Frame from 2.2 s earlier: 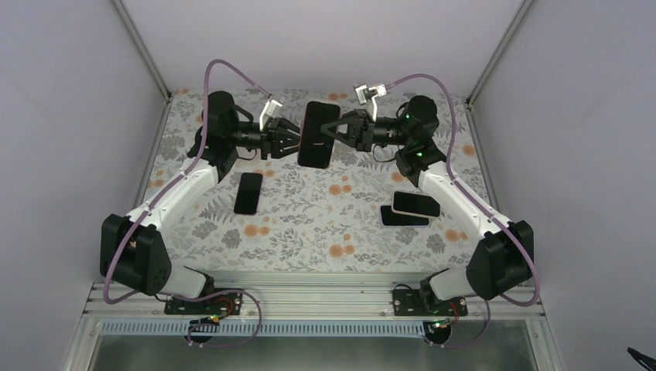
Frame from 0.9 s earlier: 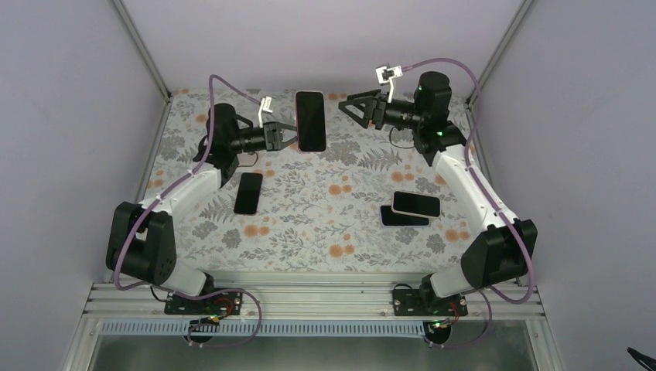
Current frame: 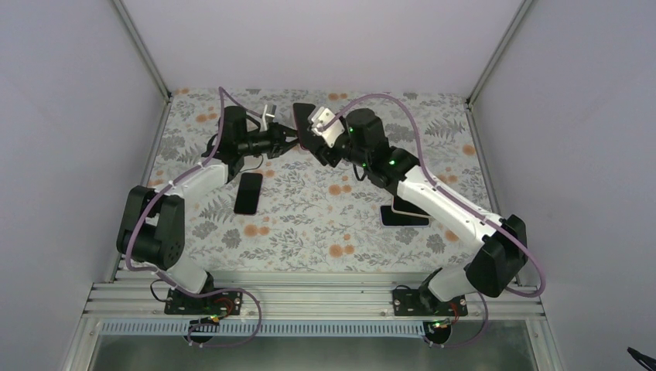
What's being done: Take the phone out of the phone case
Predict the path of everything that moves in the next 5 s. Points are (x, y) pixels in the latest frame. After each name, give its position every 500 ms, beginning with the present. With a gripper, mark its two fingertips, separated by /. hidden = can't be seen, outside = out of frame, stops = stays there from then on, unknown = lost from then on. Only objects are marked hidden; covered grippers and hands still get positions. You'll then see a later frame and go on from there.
purple phone with black screen: (306, 126) (307, 126) (308, 125) (307, 125) (306, 125) (306, 126) (307, 130) (304, 129) (315, 114) (342, 90) (343, 94)
clear phone case with white ring: (306, 126) (307, 126) (308, 125) (307, 125) (306, 125) (306, 126) (306, 130) (303, 132) (292, 134) (282, 135) (288, 134)
robot's left gripper: (304, 137)/(305, 136) (304, 137)/(305, 135) (304, 136)/(305, 134) (304, 136)/(305, 135) (304, 137)/(304, 135) (303, 134)/(304, 133) (306, 140)/(306, 138) (302, 141)/(303, 139) (281, 142)/(282, 140) (278, 138)/(280, 137) (285, 139)/(287, 139)
robot's right gripper: (305, 142)/(321, 121) (302, 152)/(317, 131) (301, 151)/(315, 131) (299, 147)/(314, 126) (304, 145)/(316, 127) (308, 136)/(309, 134) (313, 139)/(314, 138) (311, 138)/(312, 136) (333, 114)/(334, 113) (355, 106)/(356, 105) (355, 107)/(357, 106)

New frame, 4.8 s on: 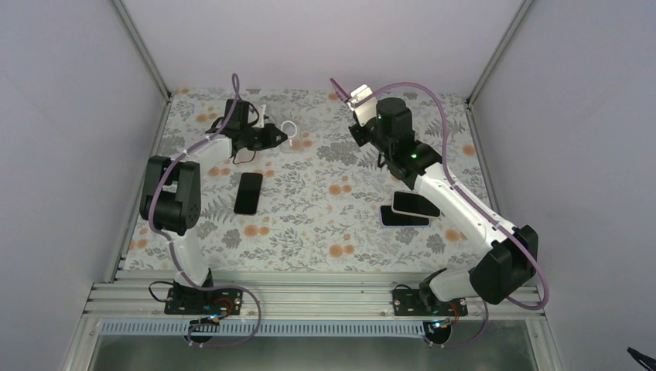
purple phone with black screen: (343, 94) (343, 94) (342, 95) (341, 96) (341, 96) (341, 96) (341, 88) (336, 62) (324, 63) (316, 77) (307, 91)
clear phone case with white ring: (288, 131) (288, 138) (286, 138) (284, 138) (283, 139) stops
robot's left gripper: (284, 138)/(286, 137) (284, 144)/(286, 144) (279, 145)/(281, 145) (277, 143)/(280, 143) (277, 143)/(282, 143) (269, 149)/(281, 150) (260, 108)/(277, 108) (254, 65)/(271, 66) (269, 79)/(278, 75) (279, 88)/(286, 83) (292, 94)/(297, 90)
robot's right gripper: (356, 107)/(357, 106) (355, 107)/(356, 106) (355, 107)/(356, 107) (353, 109)/(354, 108) (353, 109)/(354, 108) (352, 109)/(354, 108) (353, 105)/(354, 104) (348, 75)/(349, 73) (326, 83)/(327, 82) (317, 101)/(317, 100) (309, 116)/(310, 115)

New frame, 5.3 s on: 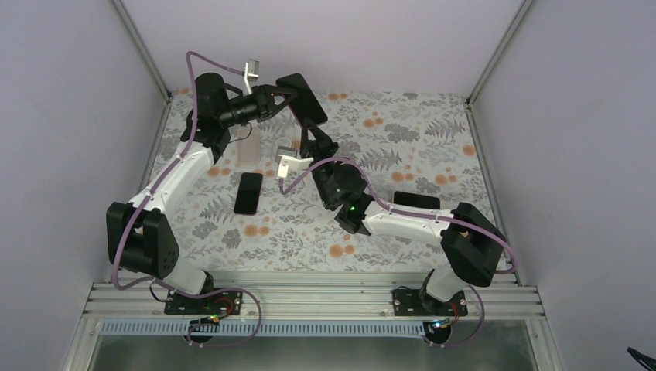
purple phone with black screen: (301, 100) (296, 105) (286, 120) (282, 158) (281, 184) (281, 190) stops
robot's left gripper: (294, 95)/(296, 93) (291, 100)/(291, 99) (278, 110)/(279, 109) (278, 153)/(279, 152) (278, 180)/(279, 179) (279, 184)/(280, 184) (274, 185)/(278, 184) (267, 183)/(277, 181) (263, 161)/(279, 162) (273, 137)/(295, 151) (269, 132)/(293, 146)
robot's right gripper: (306, 121)/(306, 120) (304, 132)/(309, 120) (291, 147)/(302, 115) (293, 200)/(297, 161) (292, 195)/(299, 157) (292, 195)/(299, 157) (293, 194)/(300, 156) (294, 192)/(302, 155) (320, 171)/(333, 137) (384, 191)/(398, 164) (410, 205)/(421, 181)

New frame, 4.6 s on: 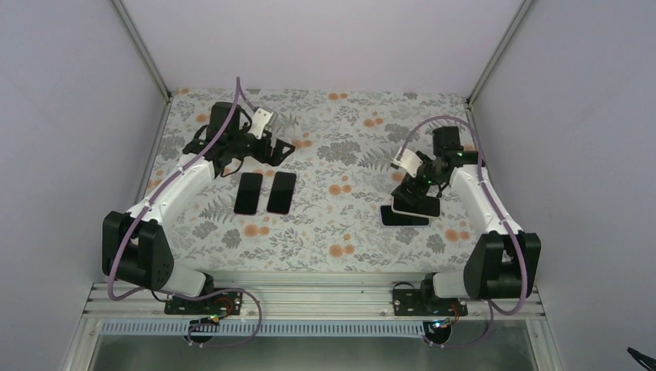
black phone in cream case: (416, 204) (416, 204) (416, 204) (416, 204) (415, 195) (397, 166) (357, 154) (333, 156) (325, 156) (324, 161) (327, 181)
robot's left gripper: (271, 135)/(294, 149) (269, 131)/(293, 146) (271, 131)/(294, 146) (272, 132)/(295, 147) (272, 131)/(295, 146) (280, 132)/(300, 145) (292, 138)/(305, 147) (296, 147)/(305, 152) (301, 152)/(304, 154) (302, 156)/(303, 156) (307, 172)/(307, 174)
robot's right gripper: (393, 194)/(407, 168) (410, 207)/(420, 182) (414, 216)/(420, 192) (414, 217)/(418, 196) (413, 208)/(417, 189) (390, 176)/(398, 156) (348, 166)/(358, 145) (324, 169)/(335, 146) (319, 168)/(331, 145) (315, 176)/(329, 145) (327, 188)/(335, 160)

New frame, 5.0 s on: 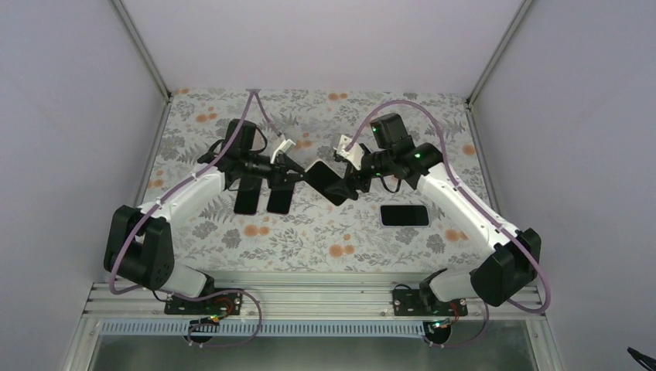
black phone in cream case: (327, 182) (336, 201) (341, 210) (342, 212) (342, 189) (340, 145) (342, 135) stops
robot's left gripper: (307, 174)/(308, 176) (319, 195)/(319, 198) (325, 198)/(325, 201) (328, 198)/(328, 202) (314, 158)/(318, 178) (305, 147)/(308, 168) (309, 149)/(309, 162) (312, 149)/(311, 161) (314, 150)/(314, 158) (314, 148)/(315, 152) (314, 145)/(315, 147)
robot's right gripper: (328, 188)/(336, 161) (336, 199)/(338, 185) (335, 205)/(336, 197) (335, 206)/(336, 204) (337, 182)/(337, 180) (340, 124)/(340, 122) (347, 116)/(347, 114) (346, 122)/(346, 121) (347, 122)/(347, 120) stops

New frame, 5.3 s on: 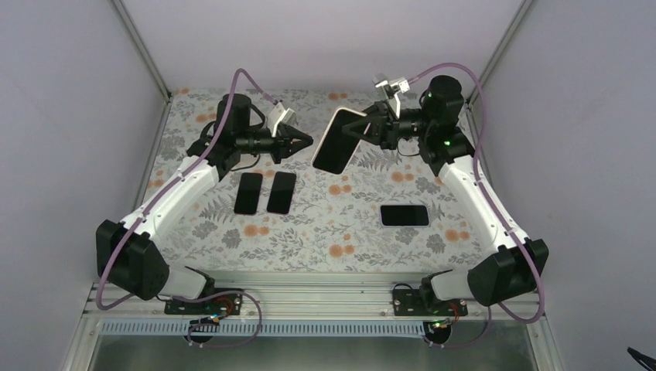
robot's left gripper: (311, 140)/(312, 141) (312, 146)/(314, 153) (314, 153)/(312, 167) (318, 152)/(317, 163) (317, 151)/(315, 163) (316, 152)/(314, 164) (316, 152)/(315, 162) (315, 147)/(316, 155) (315, 148)/(316, 155) (317, 155)/(316, 161) (320, 161)/(318, 165)
robot's right gripper: (344, 127)/(343, 125) (346, 129)/(345, 127) (349, 122)/(349, 121) (349, 123)/(348, 122) (349, 123)/(348, 122) (349, 124)/(348, 123) (349, 123)/(348, 122) (350, 121)/(350, 120) (345, 123)/(345, 122) (336, 131)/(336, 130) (330, 139)/(330, 138)

